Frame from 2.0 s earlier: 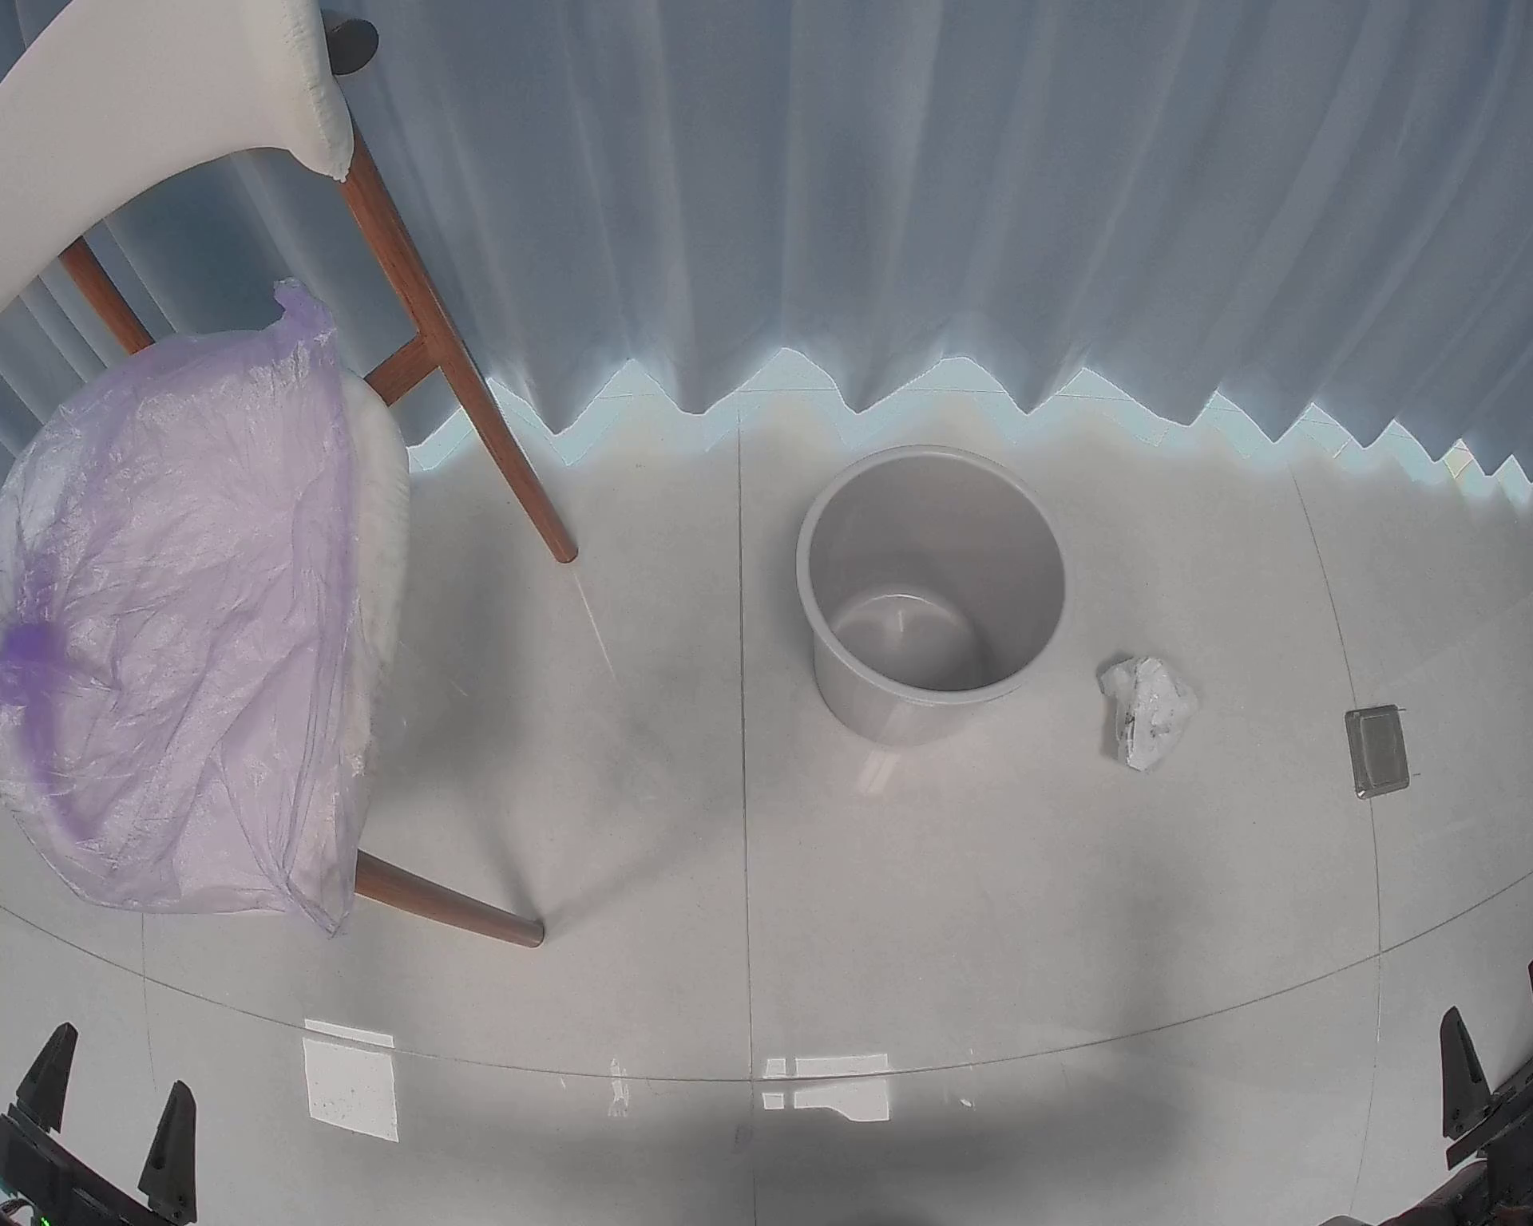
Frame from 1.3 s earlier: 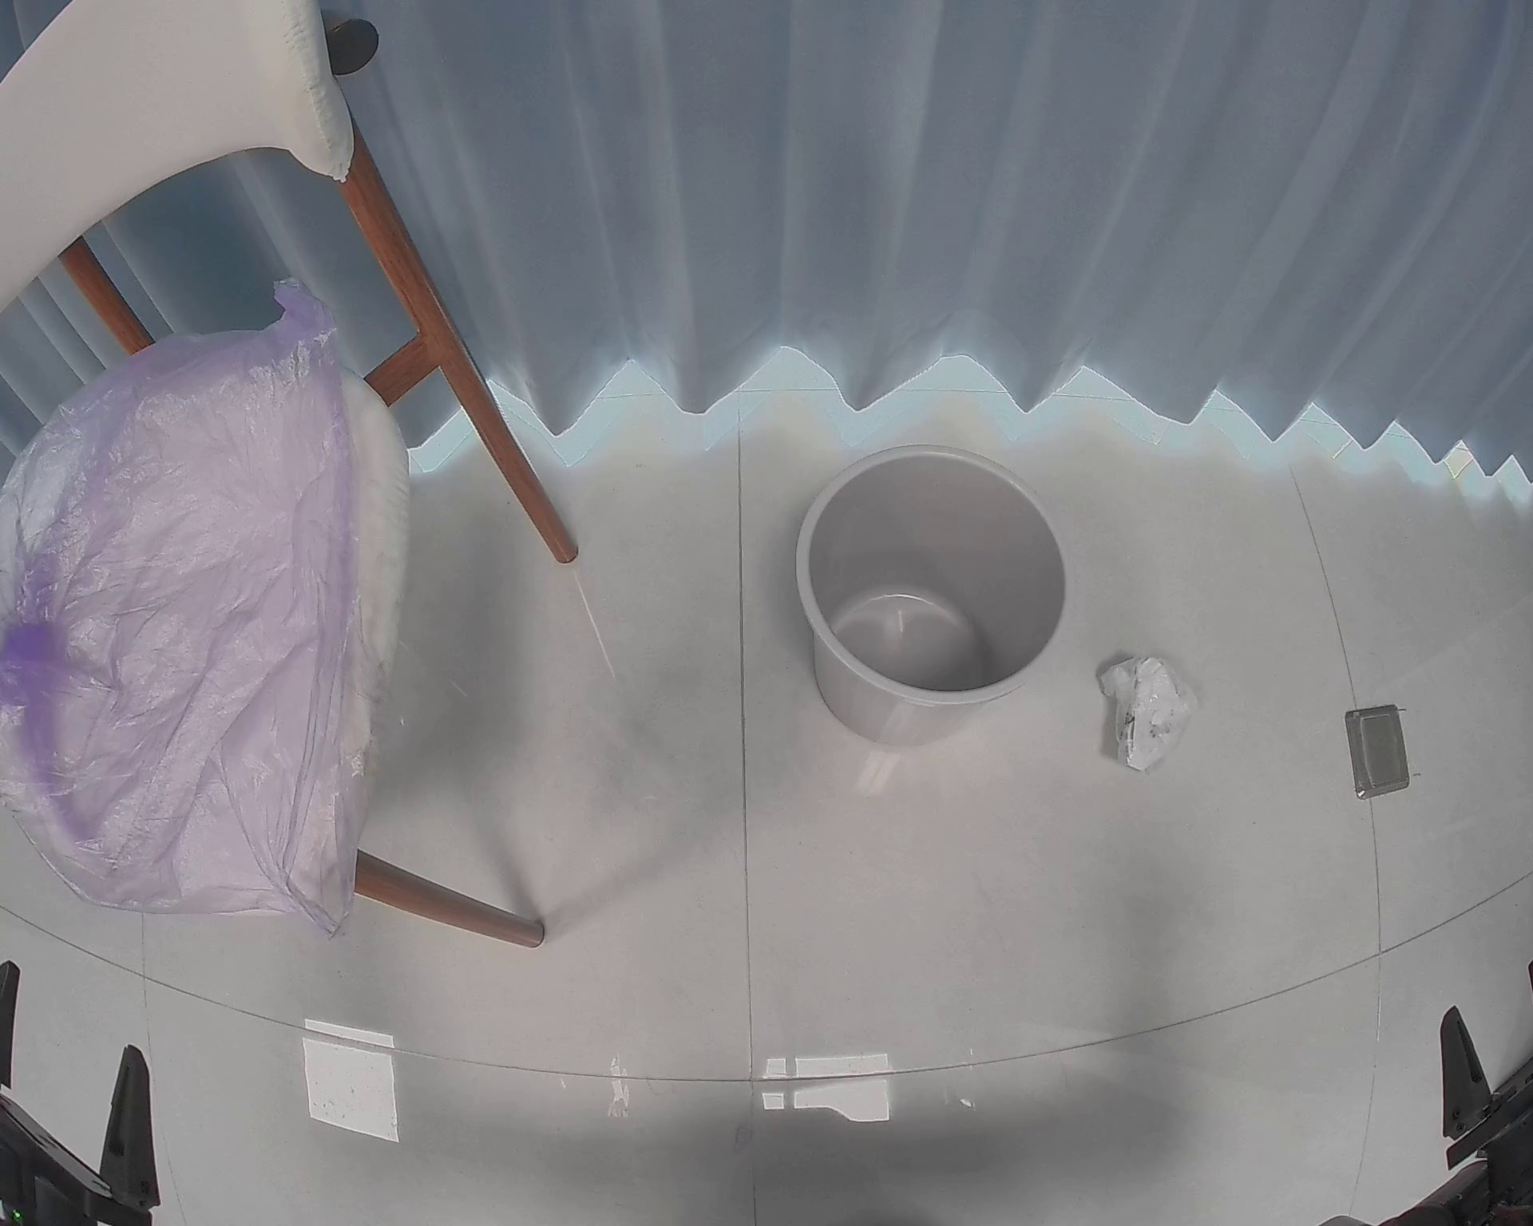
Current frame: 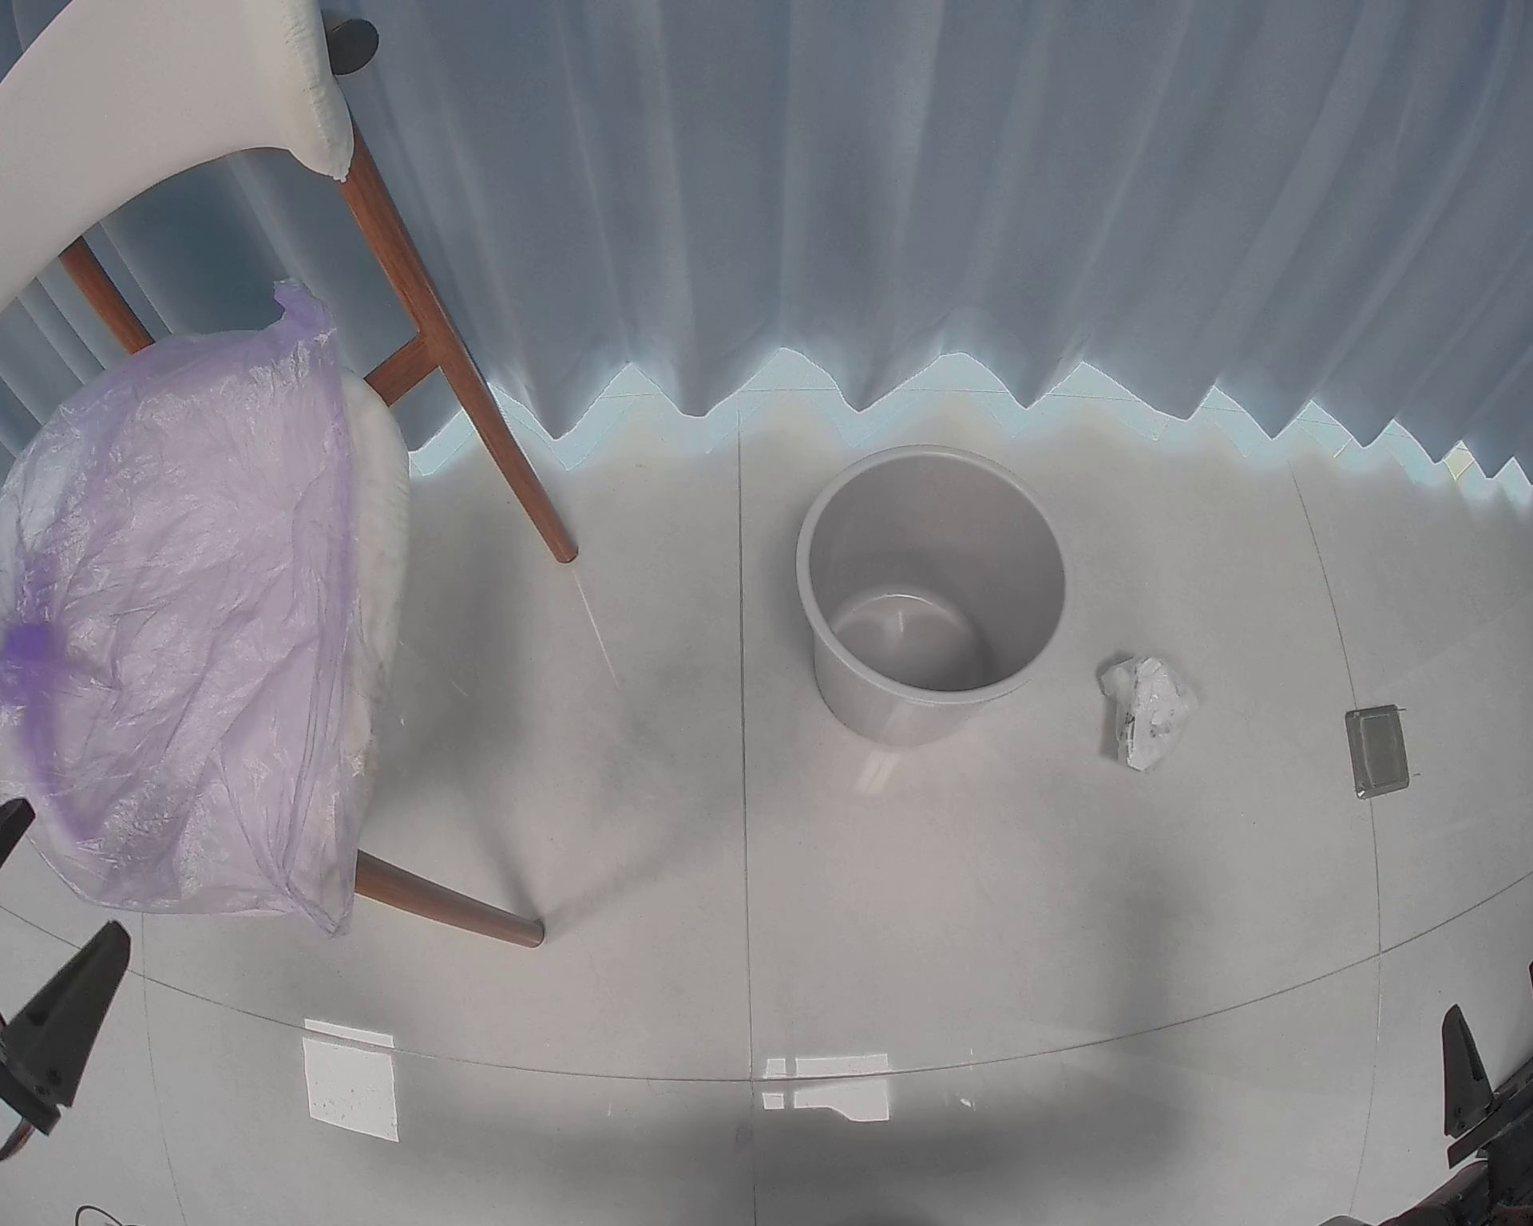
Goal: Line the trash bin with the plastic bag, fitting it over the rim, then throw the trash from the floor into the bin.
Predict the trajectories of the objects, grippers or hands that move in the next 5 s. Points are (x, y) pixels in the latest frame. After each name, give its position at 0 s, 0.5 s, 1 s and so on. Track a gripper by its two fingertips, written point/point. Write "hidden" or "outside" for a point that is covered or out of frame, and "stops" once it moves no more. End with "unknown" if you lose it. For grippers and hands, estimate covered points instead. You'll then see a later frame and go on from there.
purple plastic bag: (182, 623) (182, 623) (182, 623) (182, 623) (182, 623) (182, 623) (182, 623) (184, 623) (189, 624) (202, 623) (220, 619)
robot's left gripper: (24, 807)/(112, 933) (101, 702)/(192, 804) (172, 655)/(280, 725) (204, 568)/(332, 602) (245, 571)/(385, 607) (280, 535)/(419, 562) (274, 533)/(408, 561) (325, 546)/(333, 548) (323, 554)/(330, 555) (296, 457)/(300, 455) (355, 472)/(360, 471)

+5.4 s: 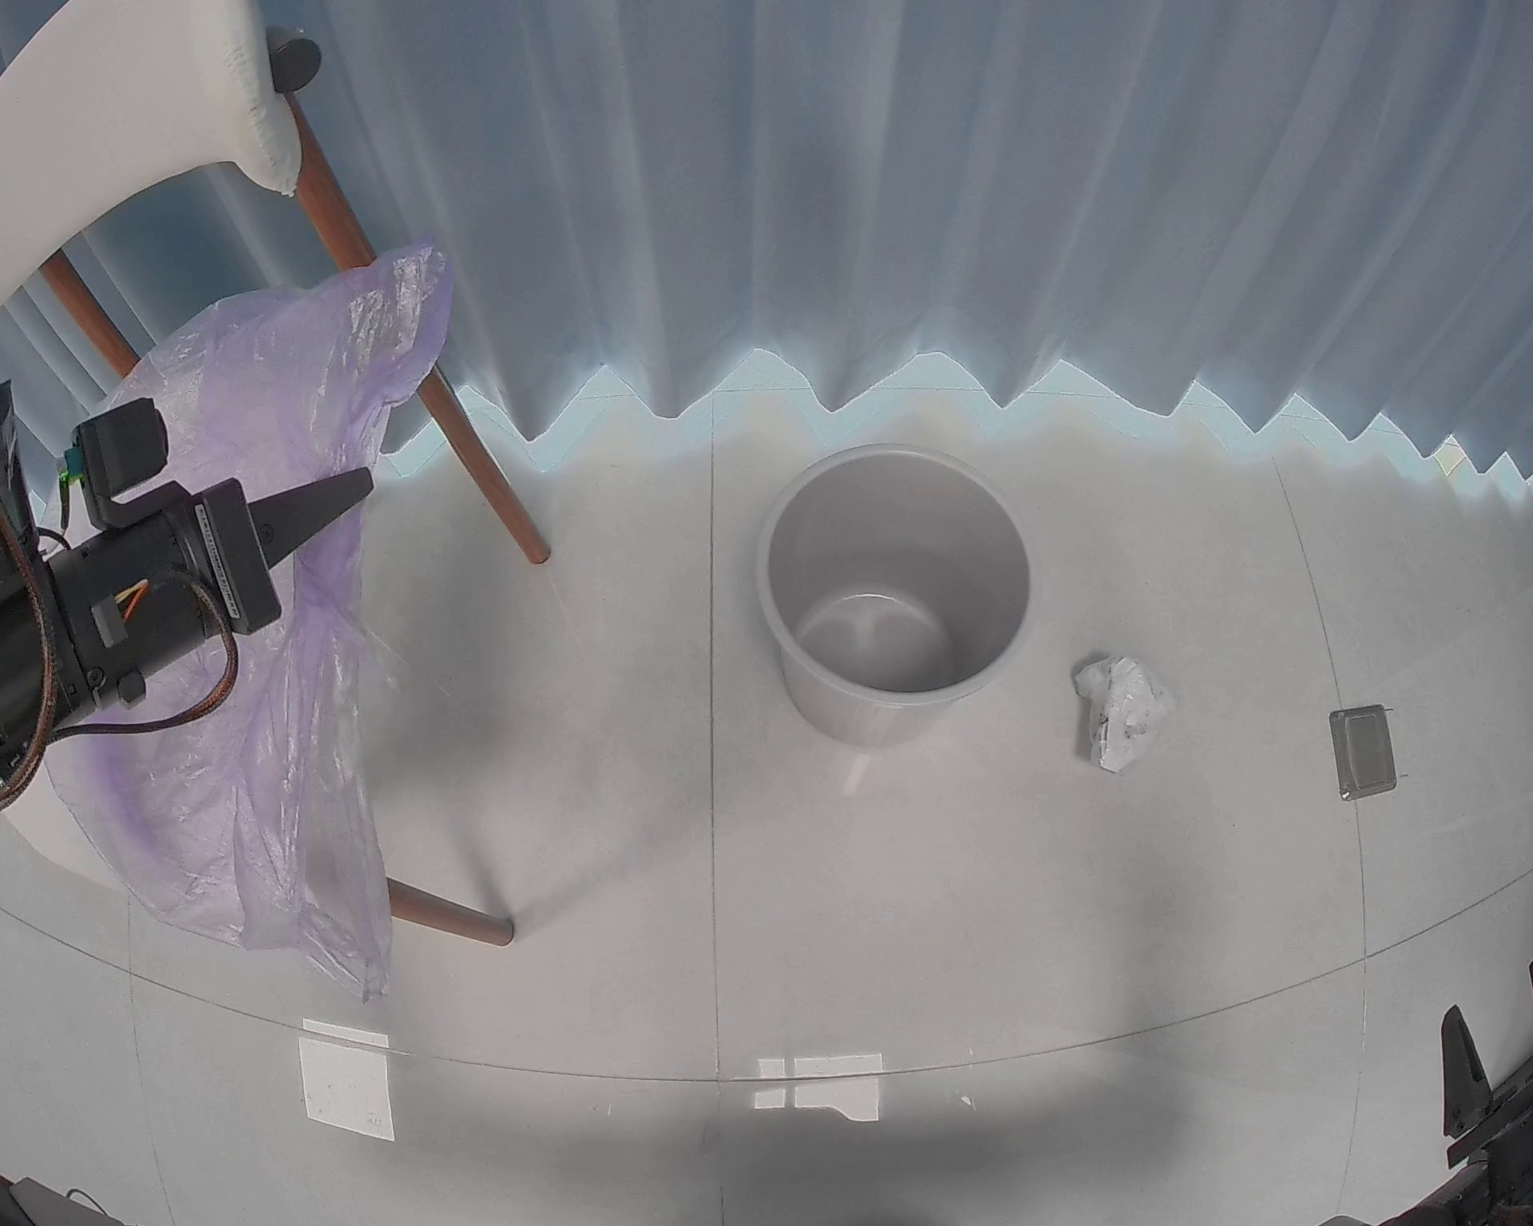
purple plastic bag: (235, 615) (238, 612) (249, 631) (372, 698) (540, 775) (747, 742) (843, 642) (867, 706) (904, 753) (899, 744) (894, 735)
robot's left gripper: (359, 481)/(364, 479) (344, 470)/(349, 469) (350, 476)/(355, 475) (522, 550)/(527, 552) (725, 665)/(732, 672) (899, 491)/(907, 495) (903, 522)/(911, 526) (983, 618)/(991, 624) (1068, 670)/(1076, 677) (1010, 578)/(1018, 583) (1004, 584)/(1012, 589)

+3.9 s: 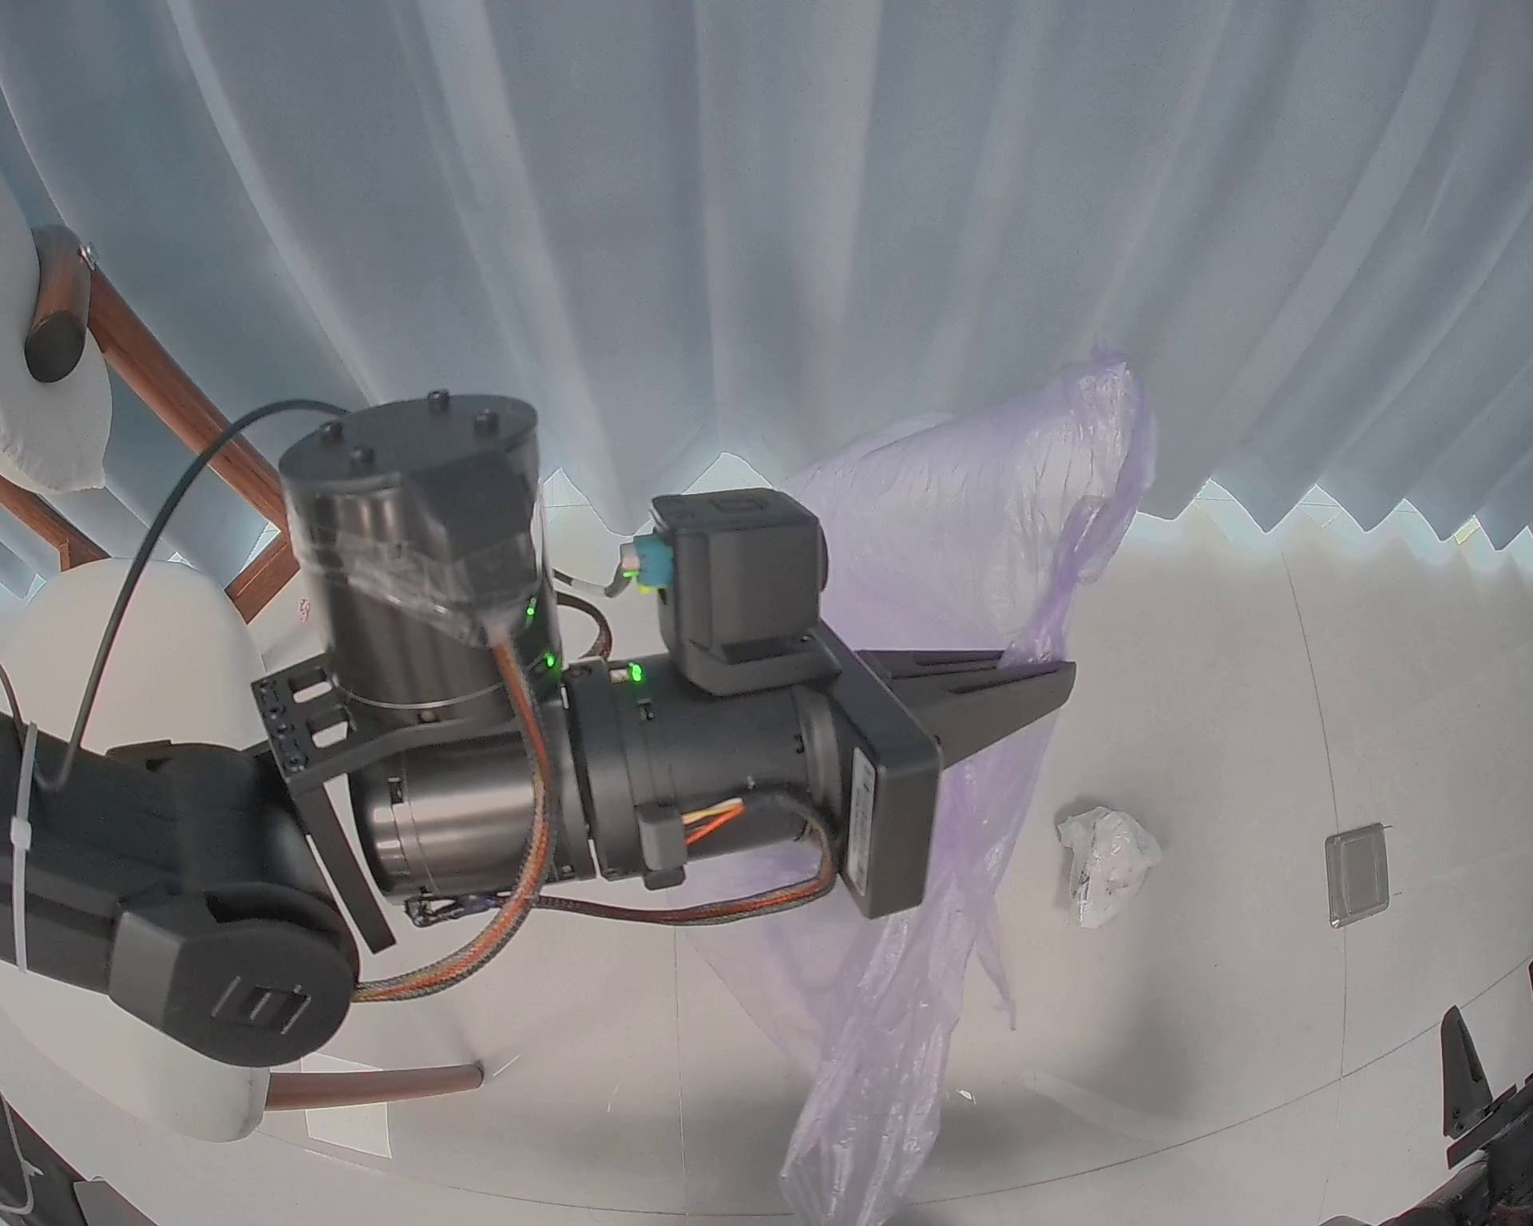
purple plastic bag: (905, 754) (900, 746) (895, 737) (891, 733) (893, 745) (893, 755) (890, 757) (884, 754) (882, 748) (891, 742) (888, 660)
robot's left gripper: (1061, 668)/(1069, 675) (1021, 603)/(1029, 608) (1010, 562)/(1018, 566) (932, 665)/(938, 670) (927, 629)/(934, 632) (922, 670)/(931, 674) (911, 697)/(919, 701) (892, 697)/(900, 701) (899, 671)/(907, 675) (900, 674)/(908, 678) (912, 650)/(920, 654)
robot's right gripper: (1454, 1014)/(1531, 971) (1454, 1014)/(1531, 971) (1454, 1014)/(1531, 971) (1454, 1014)/(1531, 971) (1447, 1021)/(1530, 969) (1499, 955)/outside (1424, 768)/(1474, 788) (1183, 865)/(1264, 851) (1064, 989)/(1070, 986) (953, 971)/(958, 969) (911, 699)/(916, 700)

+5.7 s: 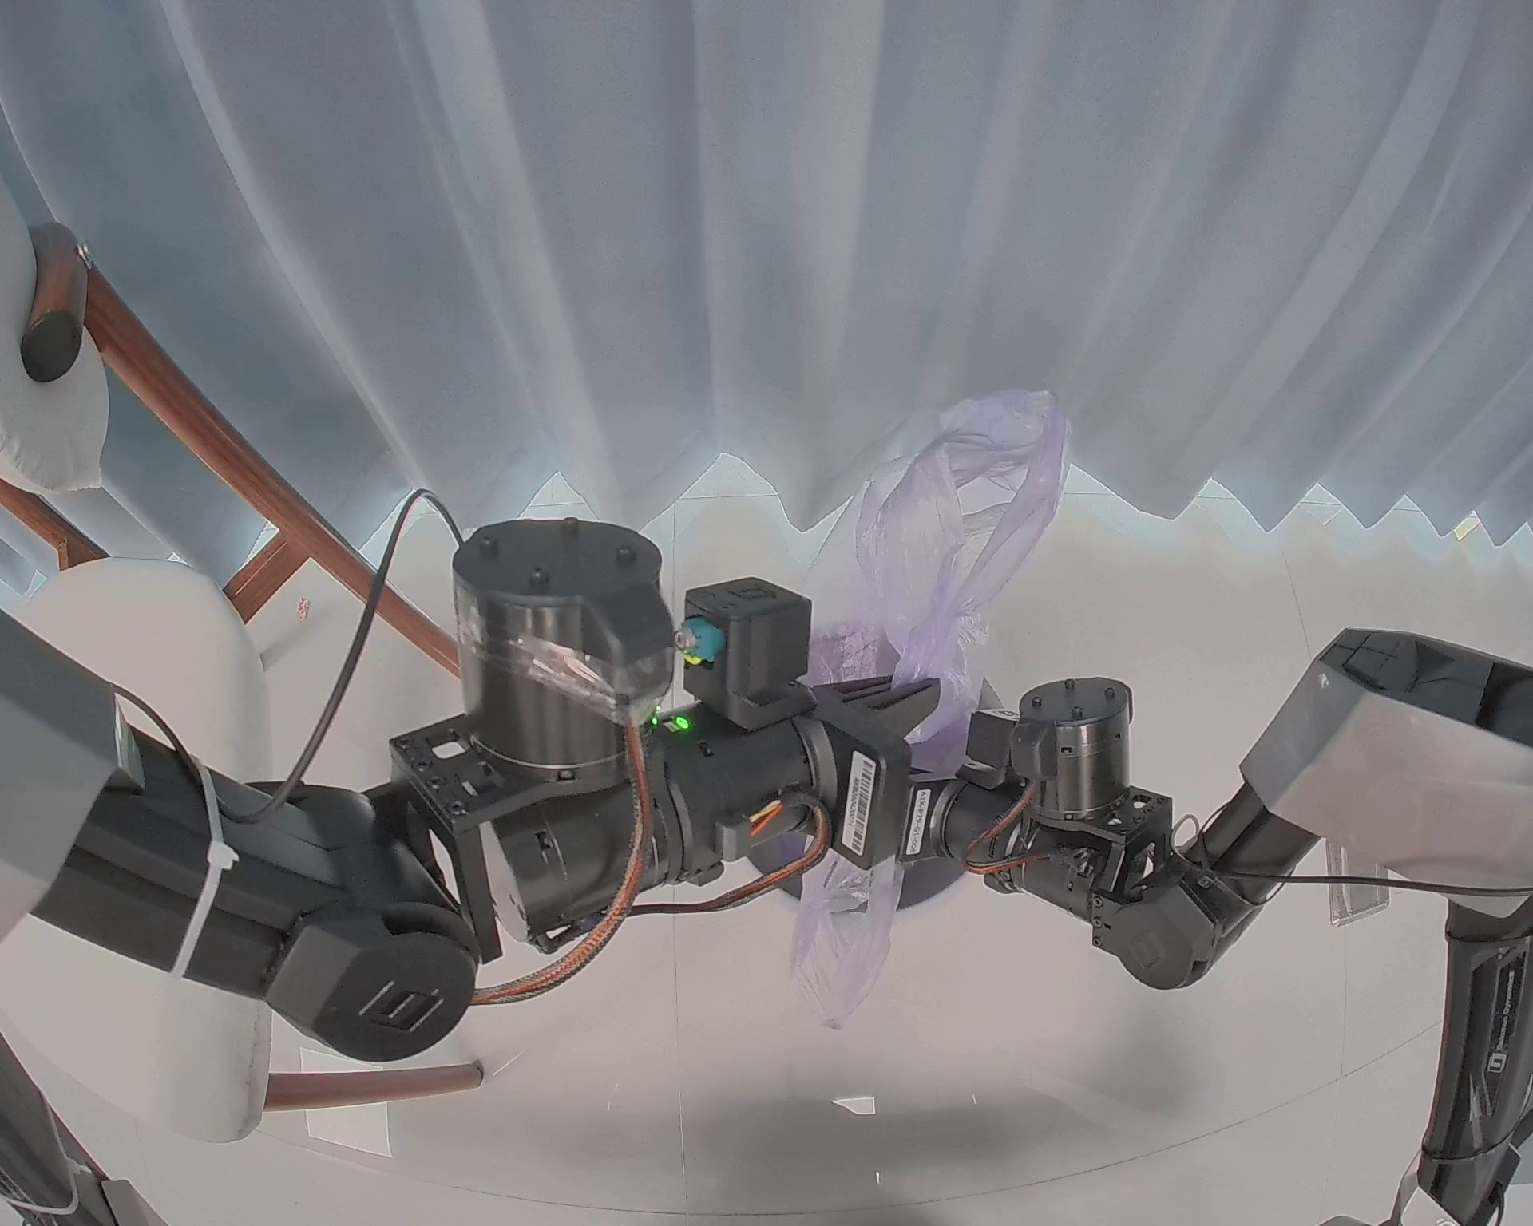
purple plastic bag: (905, 690) (905, 694) (915, 710) (925, 725) (914, 749) (897, 775) (880, 802) (859, 778) (876, 763) (896, 757) (896, 765)
robot's left gripper: (926, 685)/(933, 688) (908, 722)/(916, 725) (909, 834)/(916, 839) (923, 904)/(930, 910) (912, 934)/(918, 940) (895, 890)/(900, 895) (853, 845)/(859, 849) (834, 778)/(840, 781) (842, 734)/(849, 737) (884, 724)/(891, 726) (894, 753)/(901, 755)
robot's right gripper: (883, 779)/(889, 778) (984, 850)/(989, 849) (1152, 696)/(1156, 696) (1092, 557)/(1096, 554) (1035, 523)/(1039, 518) (934, 581)/(937, 575) (884, 798)/(887, 791) (944, 665)/(948, 662) (1069, 598)/(1074, 601) (1149, 663)/(1173, 692) (1030, 705)/(1105, 814)

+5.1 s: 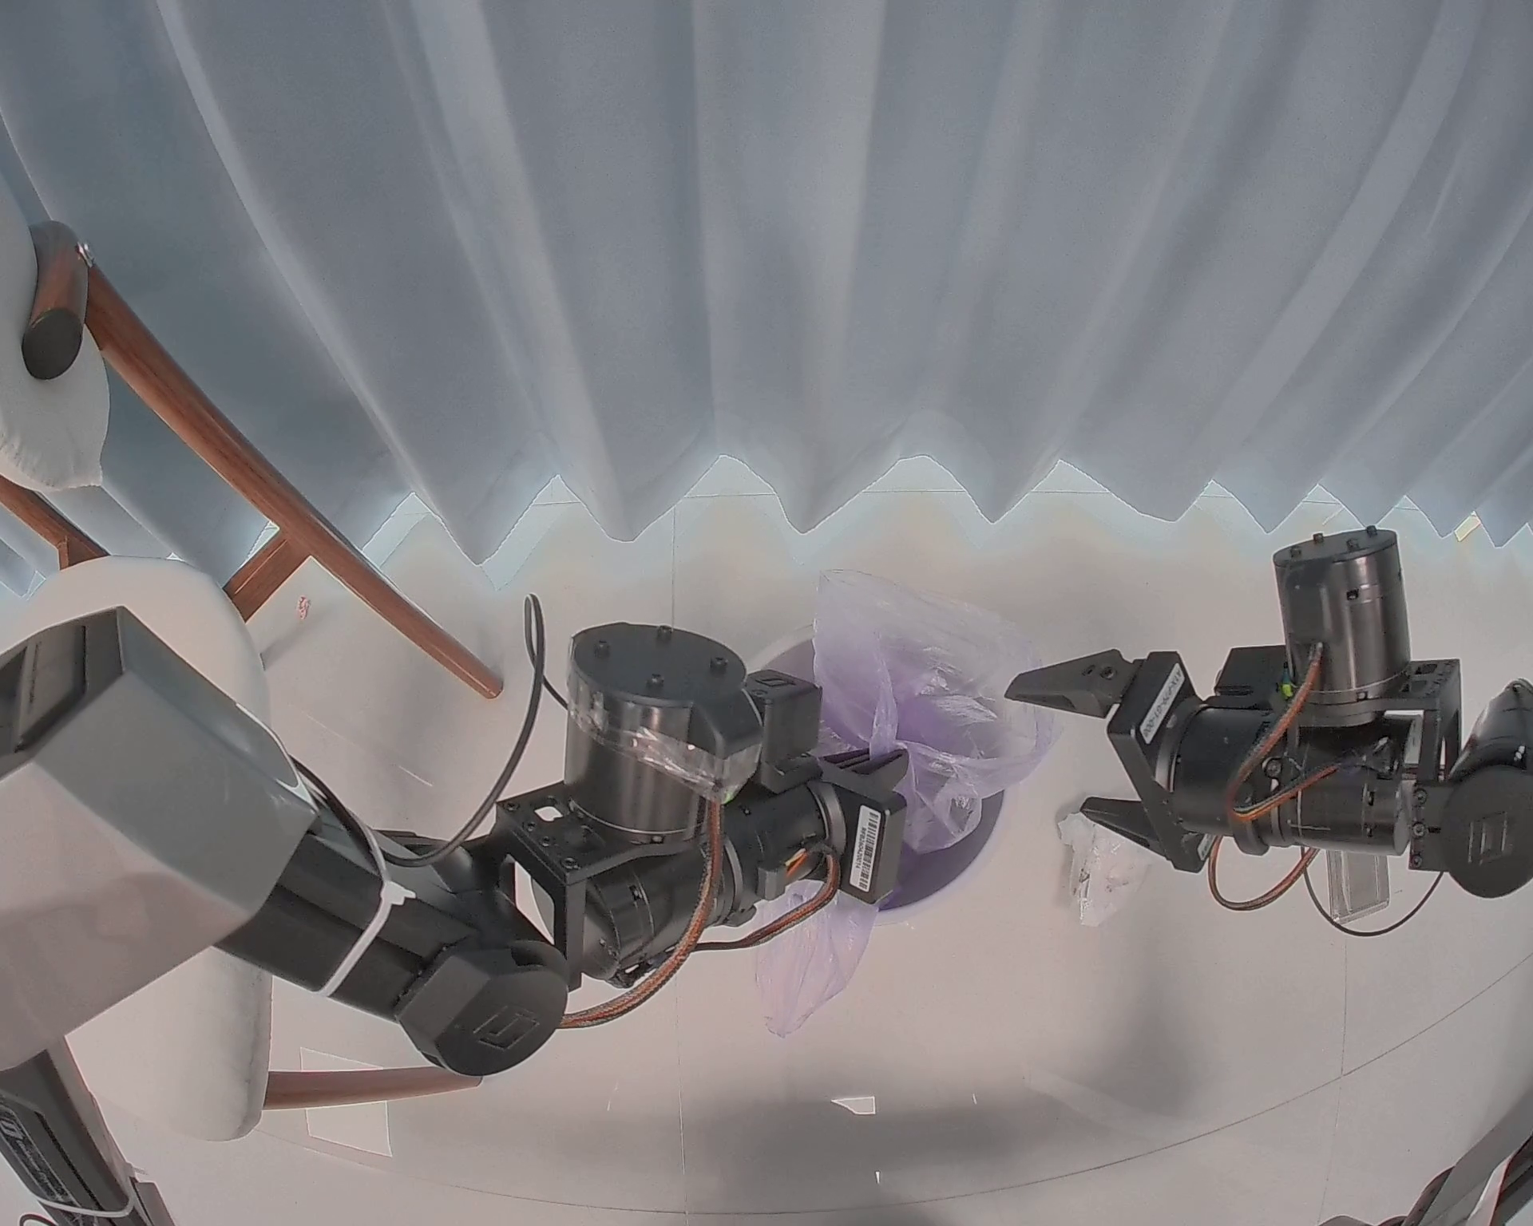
robot's left gripper: (894, 755)/(902, 758) (893, 756)/(900, 759) (883, 771)/(890, 774) (771, 728)/(923, 758) (643, 708)/(772, 686) (715, 837)/(841, 799) (765, 799)/(899, 790) (765, 822)/(895, 814) (694, 790)/(817, 770) (635, 680)/(749, 641) (675, 748)/(794, 726)
robot's right gripper: (1017, 701)/(1090, 814) (962, 696)/(1036, 809) (965, 765)/(969, 771) (991, 771)/(997, 774) (1004, 796)/(1009, 796) (1002, 800)/(1007, 799) (995, 807)/(1000, 806) (996, 796)/(1002, 795) (1001, 783)/(1006, 781) (1008, 786)/(1014, 784) (1013, 797)/(1019, 796)

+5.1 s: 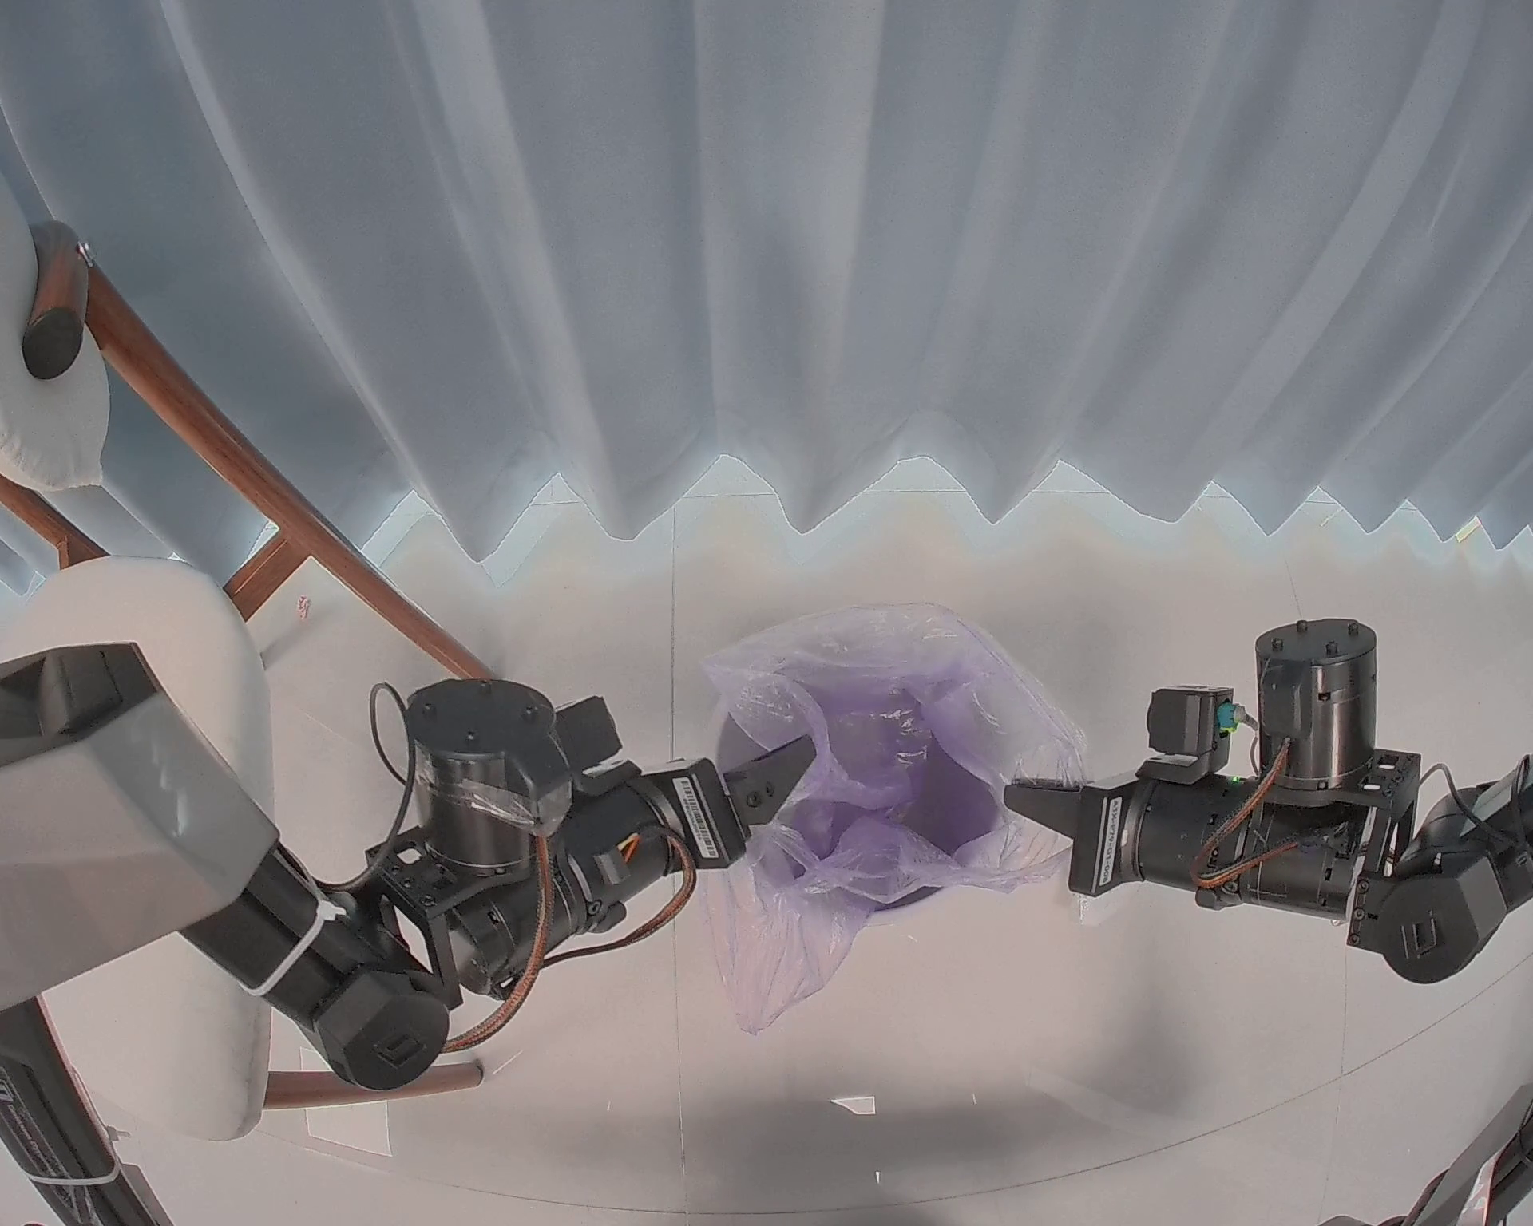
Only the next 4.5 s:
purple plastic bag: (874, 783) (870, 790) (870, 789) (878, 784) (885, 777) (894, 749) (902, 760) (901, 780) stops
robot's left gripper: (686, 764)/(806, 745) (734, 740)/(858, 724) (699, 785)/(820, 781) (691, 787)/(808, 779) (686, 792)/(802, 782) (733, 757)/(739, 756) (706, 746)/(712, 745) (759, 807)/(766, 807) (716, 811)/(722, 811) (721, 745)/(727, 744)
robot's right gripper: (1014, 801)/(1020, 799) (1016, 815)/(1021, 813) (1016, 815)/(1021, 814) (1019, 814)/(1025, 813) (1031, 803)/(1037, 801) (1040, 761)/(1045, 760) (1079, 753)/(1083, 753) (1091, 767)/(1095, 767) (1115, 767)/(1119, 767) (1087, 687)/(1091, 688)

